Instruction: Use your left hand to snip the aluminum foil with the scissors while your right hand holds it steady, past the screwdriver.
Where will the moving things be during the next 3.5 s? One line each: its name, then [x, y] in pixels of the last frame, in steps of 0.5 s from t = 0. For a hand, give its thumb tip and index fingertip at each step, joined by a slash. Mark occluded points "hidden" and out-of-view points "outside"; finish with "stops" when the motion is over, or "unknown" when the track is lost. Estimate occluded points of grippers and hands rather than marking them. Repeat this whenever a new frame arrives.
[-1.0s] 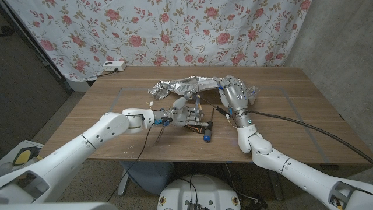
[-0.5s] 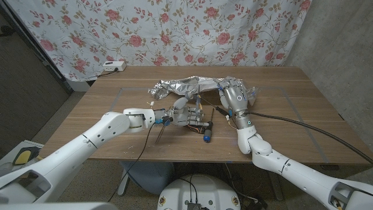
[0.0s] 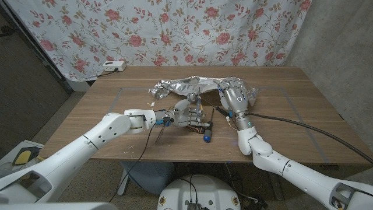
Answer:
crumpled aluminum foil: [203, 88] [204, 86] [205, 85] [202, 87] [197, 85] [195, 90] stops
scissors: [200, 104] [201, 104] [201, 105] [200, 104] [200, 101] [199, 99] stops
left robot hand: [195, 96]/[203, 111] [199, 98]/[203, 112] [203, 100]/[203, 113] [205, 103]/[203, 113] [204, 102]/[202, 111] [202, 99]/[201, 109] stops

